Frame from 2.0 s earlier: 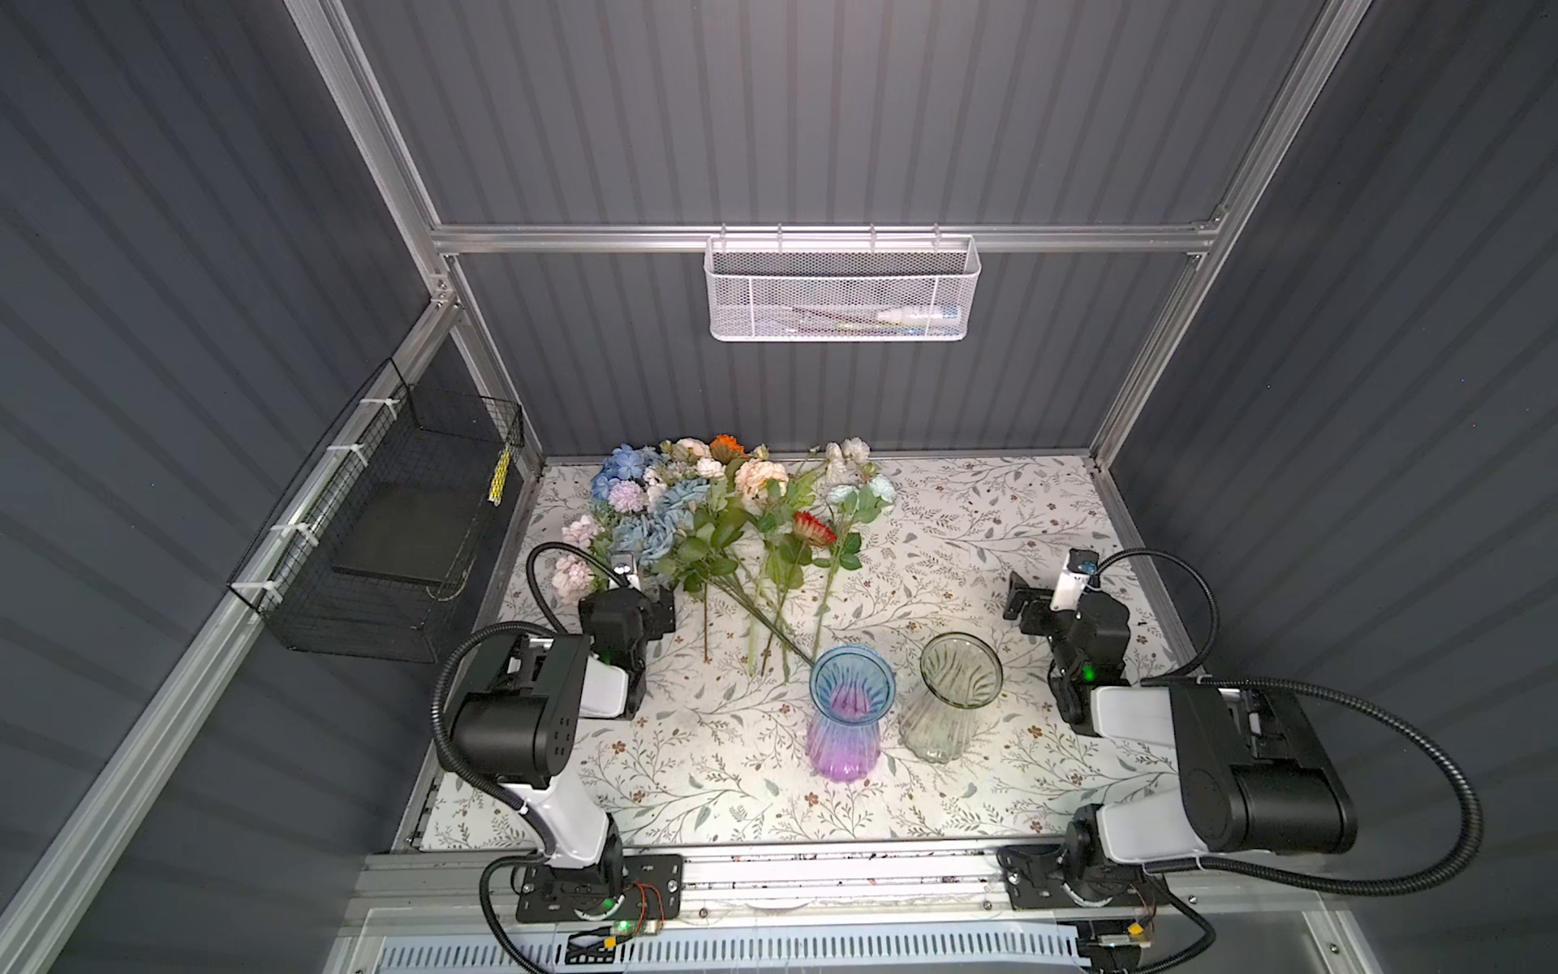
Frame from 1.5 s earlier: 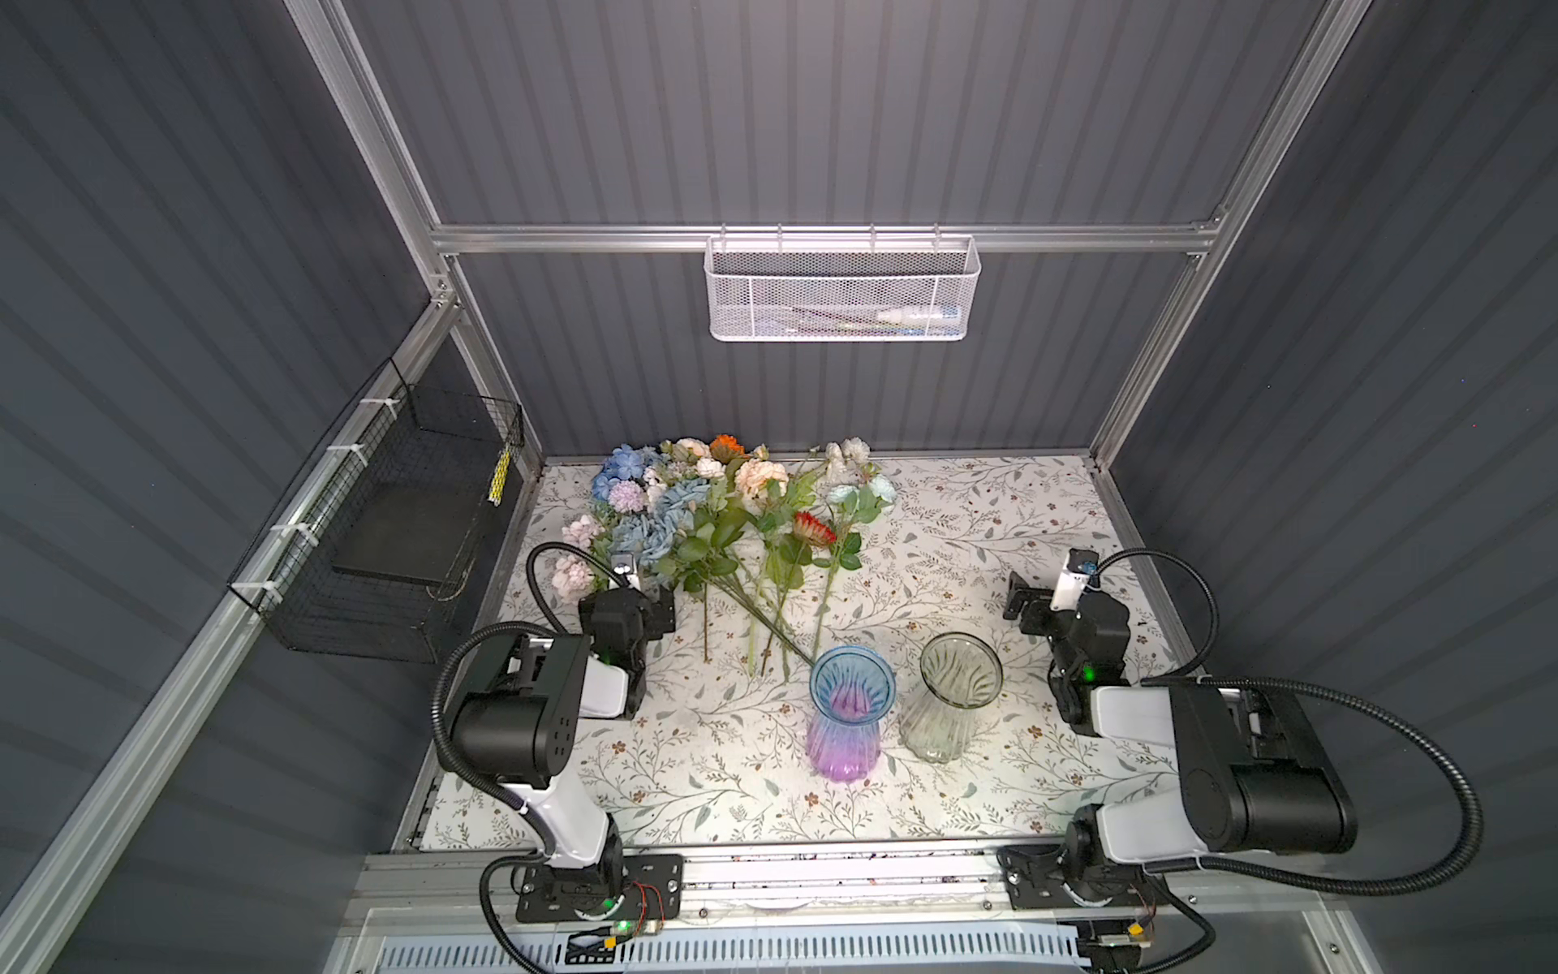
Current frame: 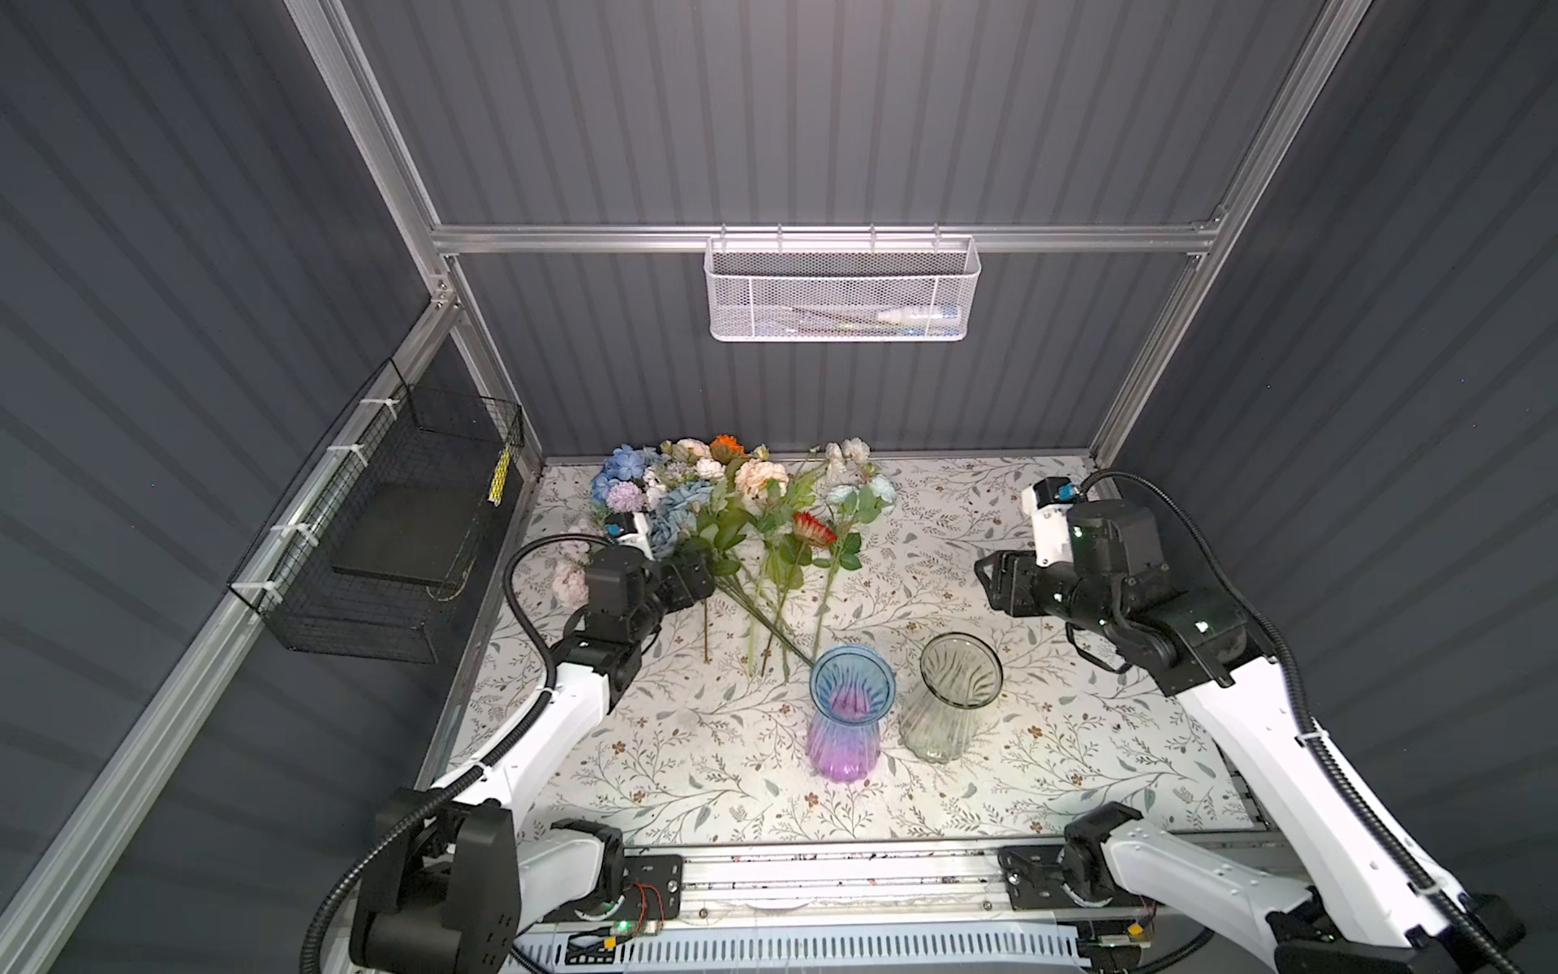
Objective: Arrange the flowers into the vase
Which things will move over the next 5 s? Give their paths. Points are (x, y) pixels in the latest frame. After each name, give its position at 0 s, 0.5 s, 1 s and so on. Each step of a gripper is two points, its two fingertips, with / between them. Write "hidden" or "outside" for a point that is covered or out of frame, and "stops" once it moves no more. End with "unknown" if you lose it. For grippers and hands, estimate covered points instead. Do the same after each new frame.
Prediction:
clear ribbed glass vase: (949, 696) (949, 696) (941, 685) (993, 614) (1011, 547) (1020, 509) stops
blue and purple glass vase: (850, 711) (850, 711) (850, 711) (850, 711) (850, 711) (850, 711) (850, 711) (850, 711) (850, 711) (868, 684) (900, 638)
robot's left gripper: (658, 570)/(710, 553) (728, 584)/(776, 572) (728, 589)/(777, 578) (727, 590)/(777, 579) (718, 589)/(769, 579) (714, 594)/(767, 584) (716, 591)/(768, 581) (713, 591)/(765, 579) (713, 592)/(765, 578) (709, 586)/(761, 572) (673, 578)/(732, 565)
robot's right gripper: (977, 566)/(1019, 566) (983, 658)/(1013, 658) (965, 649)/(969, 649) (1026, 587)/(1031, 589) (1057, 512)/(1060, 515) (1059, 458)/(1086, 479) (1007, 486)/(1039, 496) (893, 617)/(918, 611) (857, 678)/(883, 667) (866, 672)/(872, 670) (913, 630)/(919, 630)

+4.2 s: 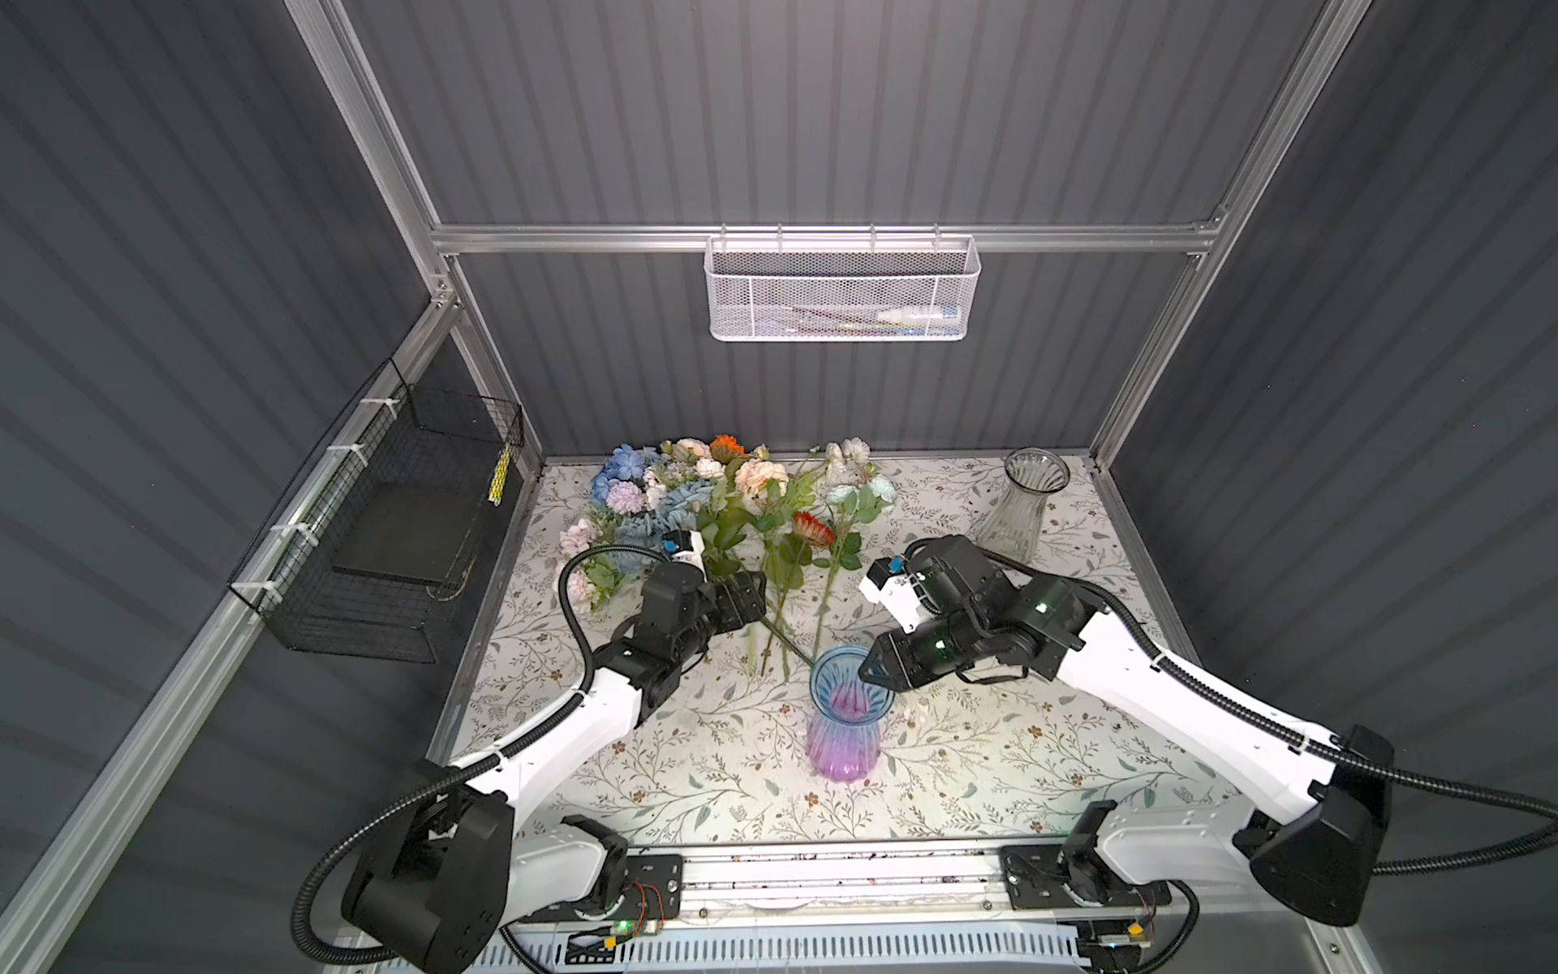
blue and purple glass vase: (850, 711) (881, 665) (913, 620) (918, 568) (914, 531) stops
pale blue rose stem: (842, 550) (842, 550) (842, 550) (842, 550) (842, 550) (842, 550) (842, 550) (842, 550) (847, 535) (854, 515) (862, 472)
robot's left gripper: (712, 591)/(764, 577) (700, 587)/(754, 573) (663, 579)/(723, 565) (652, 584)/(710, 570) (696, 579)/(753, 575) (754, 596)/(804, 600) (804, 614)/(843, 626) (804, 622)/(829, 630) (817, 627)/(822, 629) (820, 616)/(822, 617) (819, 567)/(822, 568)
robot's right gripper: (860, 677)/(874, 672) (874, 668)/(880, 666) (939, 606)/(945, 606) (943, 544)/(949, 545) (934, 514)/(973, 519) (977, 517)/(1039, 524) (976, 583)/(1034, 600) (978, 570)/(1033, 591) (980, 568)/(1035, 589) (980, 568)/(1034, 588) (960, 554)/(1004, 564)

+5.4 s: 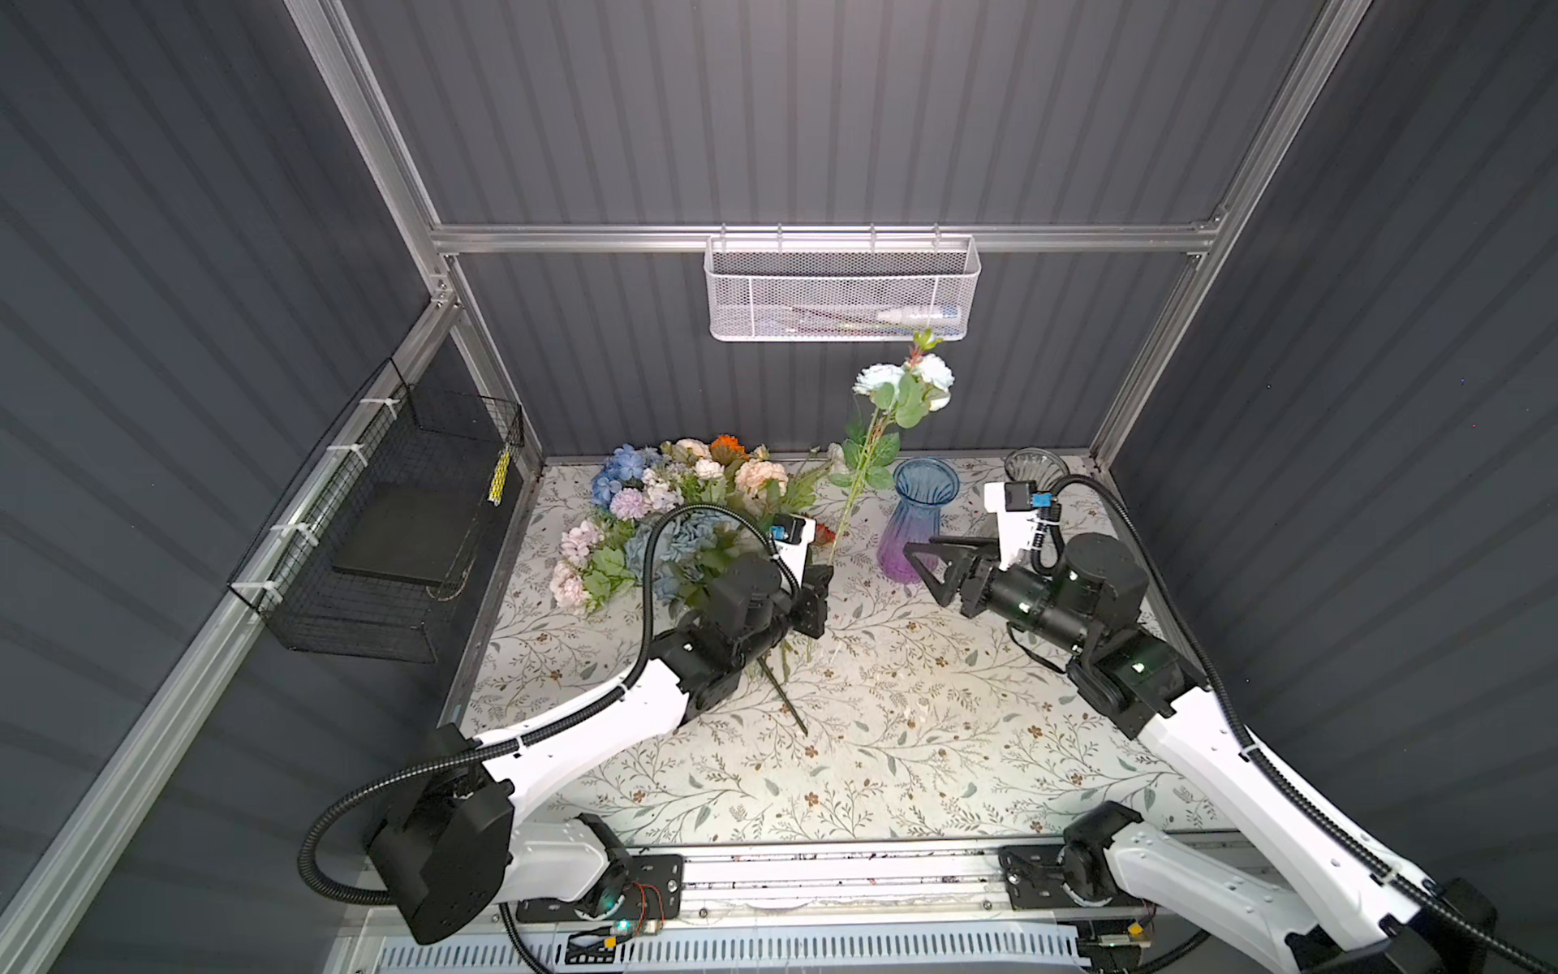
pale blue rose stem: (879, 450) (915, 421) (918, 423) (924, 422) (979, 394) (1022, 285) (993, 290) (966, 402) (971, 430) (979, 433) (997, 441)
robot's left gripper: (830, 570)/(833, 571) (850, 565)/(853, 566) (855, 572)/(857, 574) (833, 557)/(879, 588) (767, 553)/(817, 554) (758, 586)/(809, 578) (754, 586)/(806, 578) (757, 582)/(809, 574) (759, 583)/(810, 575) (757, 585)/(809, 577) (751, 572)/(802, 569)
robot's right gripper: (906, 548)/(931, 541) (861, 545)/(873, 542) (854, 536)/(855, 535) (856, 537)/(858, 536) (929, 514)/(932, 513) (979, 408)/(983, 408) (946, 386)/(950, 385) (926, 473)/(929, 472) (930, 486)/(934, 485) (927, 489)/(948, 487) (930, 524)/(977, 520)

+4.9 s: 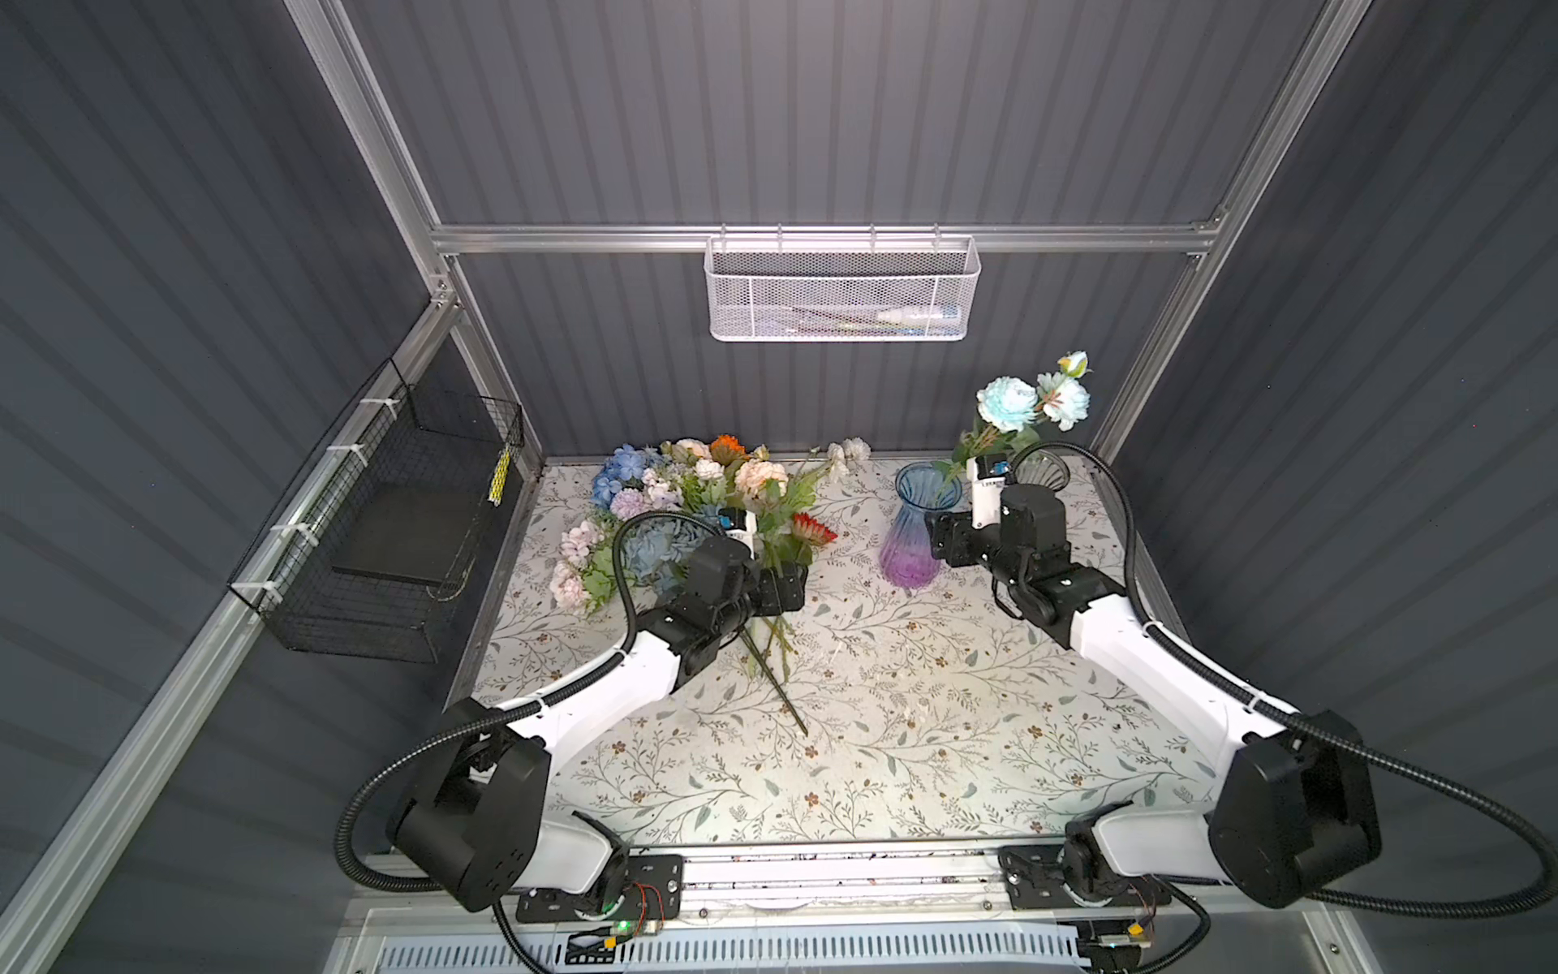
red flower stem: (794, 570) (794, 570) (794, 570) (791, 569) (787, 567) (785, 567) (794, 571) (823, 574) (829, 565) (834, 515) (888, 380)
robot's left gripper: (751, 572)/(804, 568) (739, 570)/(794, 564) (700, 567)/(755, 554) (694, 584)/(749, 571) (695, 586)/(750, 574) (696, 585)/(751, 573) (697, 585)/(751, 572) (699, 585)/(753, 573) (712, 587)/(764, 577) (718, 584)/(770, 575) (740, 577)/(787, 568)
robot's right gripper: (926, 516)/(972, 511) (944, 543)/(984, 542) (827, 598)/(844, 598) (790, 594)/(802, 599) (788, 562)/(797, 567) (786, 571)/(798, 576) (787, 575)/(789, 576) (821, 584)/(824, 585) (828, 577)/(831, 577) (832, 529)/(835, 528) (881, 389)/(885, 387)

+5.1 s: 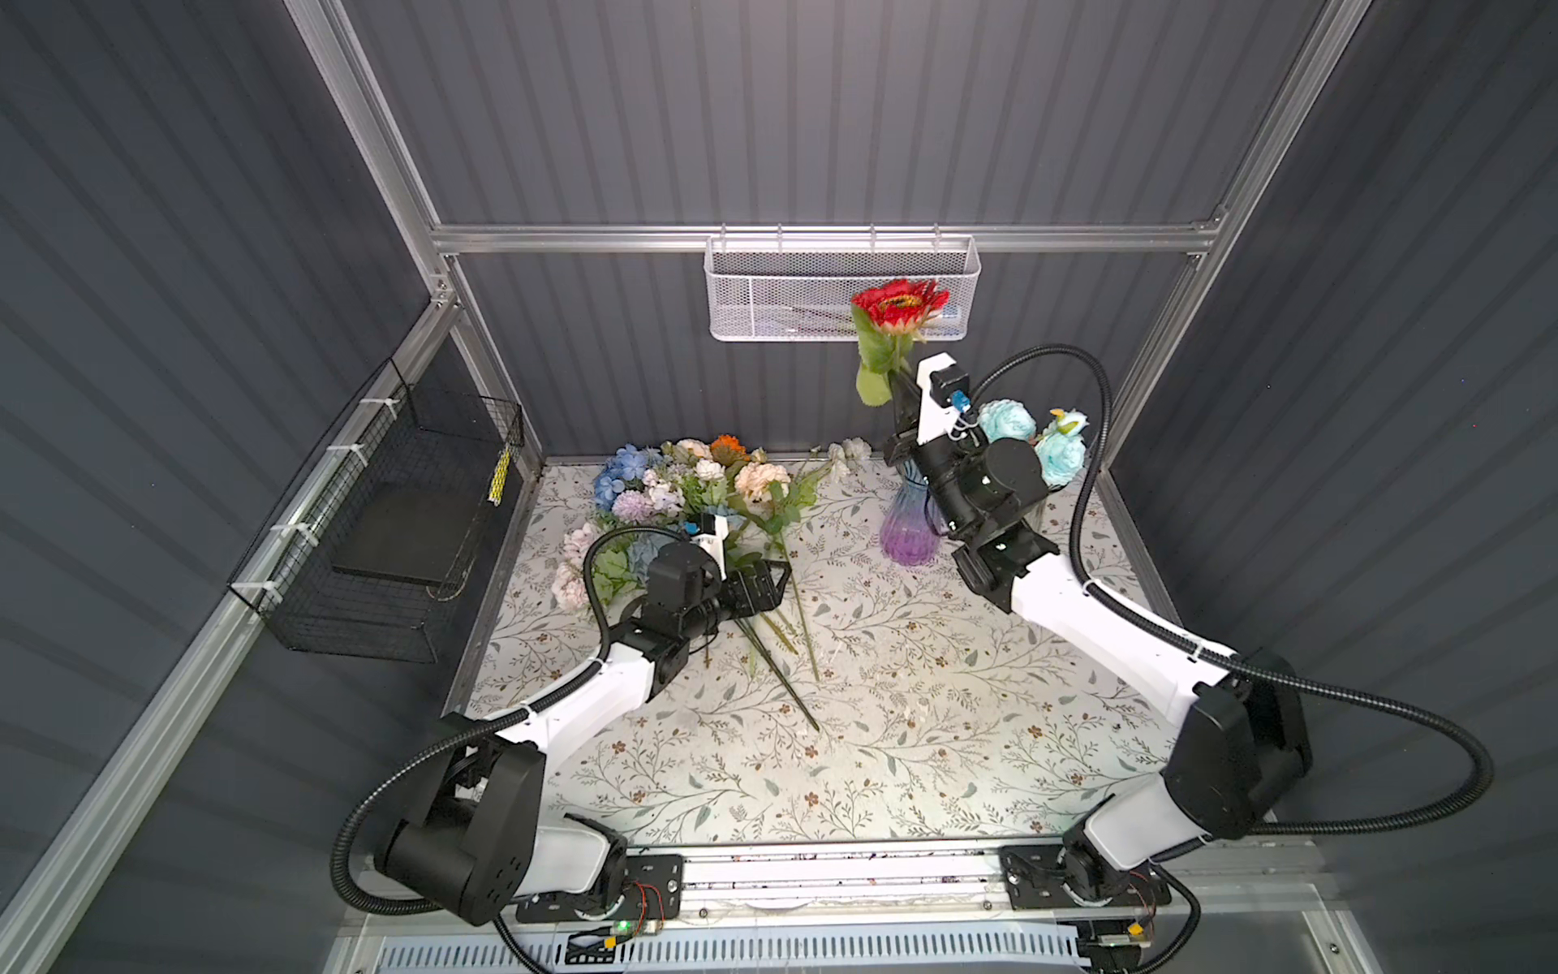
red flower stem: (896, 360) (900, 344) (903, 398) (918, 441) (927, 477) (935, 489) (944, 493) stops
robot's left gripper: (743, 577)/(789, 568) (754, 570)/(798, 562) (764, 562)/(807, 555) (780, 559)/(823, 554) (784, 558)/(827, 554) (783, 556)/(826, 552) (780, 549)/(824, 546) (770, 553)/(816, 548) (734, 572)/(788, 566) (682, 577)/(735, 560) (682, 580)/(733, 563)
robot's right gripper: (888, 371)/(892, 370) (892, 343)/(895, 342) (894, 408)/(897, 407) (916, 446)/(920, 445) (919, 477)/(932, 473) (931, 492)/(961, 485) (962, 498)/(998, 497) (954, 538)/(995, 535) (862, 609)/(893, 603) (785, 591)/(815, 588) (789, 597)/(810, 595)

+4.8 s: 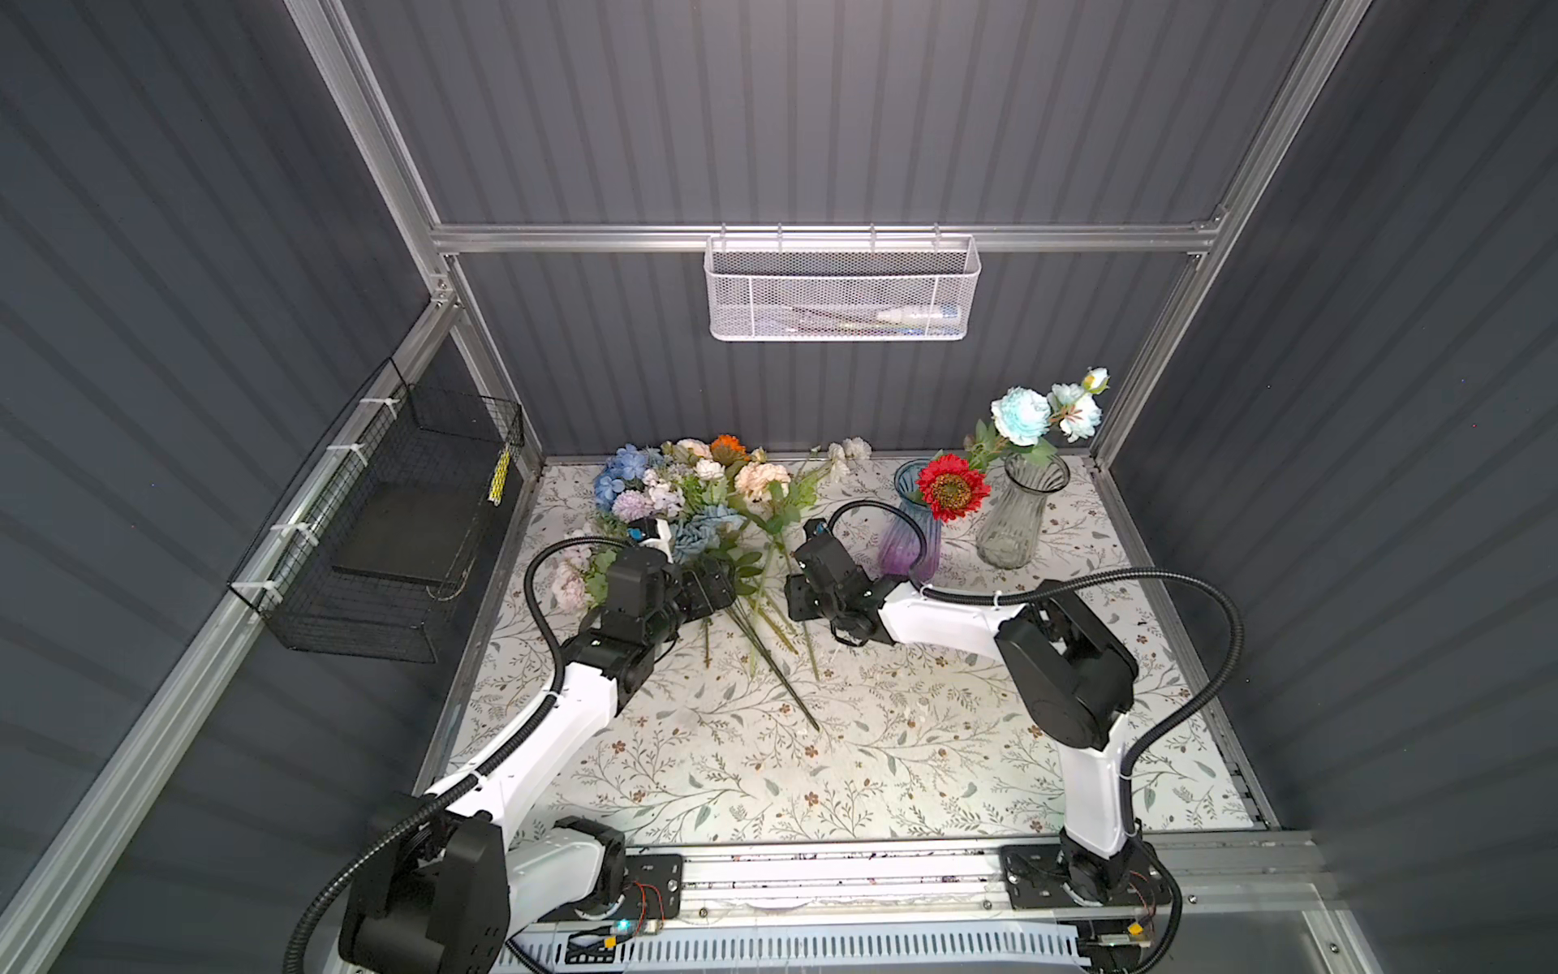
red flower stem: (942, 502) (945, 499) (947, 497) (950, 495) (951, 502) (949, 504) (949, 502) (950, 500) (951, 501) (955, 497) (968, 484)
cream peach rose stem: (779, 528) (783, 515) (787, 502) (789, 488) (766, 480) (762, 486) (760, 478) (750, 480) (750, 481) (758, 463) (776, 396)
robot's left gripper: (680, 582)/(731, 565) (685, 579)/(736, 562) (702, 580)/(749, 565) (776, 561)/(808, 556) (785, 537)/(810, 536) (784, 530)/(797, 529) (787, 525)/(790, 525) (776, 525)/(779, 524) (777, 529)/(780, 528) (782, 524)/(785, 524) (814, 444)/(817, 444)
robot's right gripper: (784, 590)/(811, 586) (797, 600)/(804, 599) (821, 599)/(823, 599) (825, 578)/(827, 578) (807, 593)/(808, 593) (805, 604)/(806, 603) (804, 610)/(820, 599) (916, 572)/(964, 567) (921, 570)/(975, 563) (930, 491)/(979, 487) (955, 465)/(987, 464)

